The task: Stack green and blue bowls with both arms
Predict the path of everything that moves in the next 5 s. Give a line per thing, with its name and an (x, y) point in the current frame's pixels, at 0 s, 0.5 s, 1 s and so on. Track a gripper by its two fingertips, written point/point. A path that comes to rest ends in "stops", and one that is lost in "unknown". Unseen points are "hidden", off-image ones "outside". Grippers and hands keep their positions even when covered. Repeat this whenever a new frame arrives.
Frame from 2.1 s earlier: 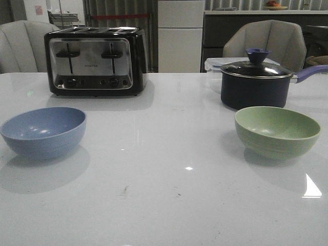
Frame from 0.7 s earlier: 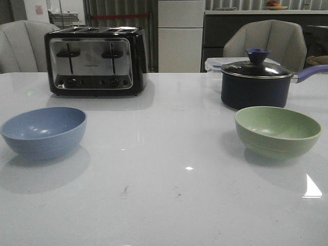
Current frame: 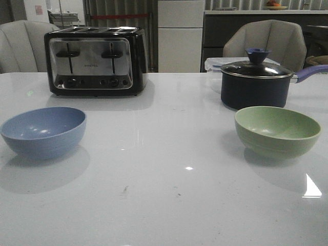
green bowl: (278, 132) (278, 132) (278, 132) (278, 132) (275, 127) (246, 117) (160, 141) (153, 162) stops
robot's right gripper: outside outside outside (305, 127)/outside (305, 138)/(317, 139) (273, 103)/(284, 103) (187, 138)/(198, 137) (179, 152)/(199, 148) (214, 81)/(237, 76) (318, 78)/outside outside

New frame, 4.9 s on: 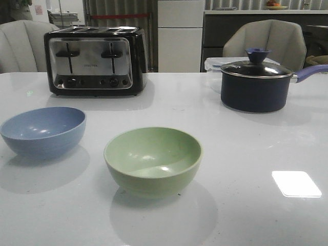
blue bowl: (44, 133) (44, 133) (44, 133) (52, 110) (59, 87) (80, 86) (117, 115) (153, 143) stops
robot's left gripper: outside outside outside/(27, 129) (6, 135)/(21, 135) (9, 107)/(17, 107) (73, 75)/(80, 75) (127, 111)/(133, 112) (128, 130)/(134, 132) (117, 85)/(137, 91) (28, 9)/(50, 13) outside

